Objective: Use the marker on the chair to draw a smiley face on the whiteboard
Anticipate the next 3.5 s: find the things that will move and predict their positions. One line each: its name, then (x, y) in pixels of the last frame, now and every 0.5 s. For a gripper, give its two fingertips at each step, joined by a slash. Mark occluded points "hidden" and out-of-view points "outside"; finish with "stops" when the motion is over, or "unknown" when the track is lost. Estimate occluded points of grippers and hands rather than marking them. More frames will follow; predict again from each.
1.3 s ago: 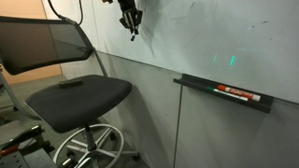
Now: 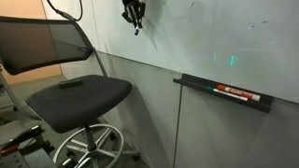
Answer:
white marker with dark cap: (138, 28) (120, 37) (101, 46) (88, 57) (84, 70) (81, 83) (80, 89) (82, 91)
gripper: (141, 28)/(138, 30) (130, 32)/(126, 33) (102, 41)/(98, 41) (92, 60)/(88, 60) (88, 73)/(84, 73) (84, 85)/(81, 85) (82, 90)/(79, 90) (82, 89)/(79, 89)

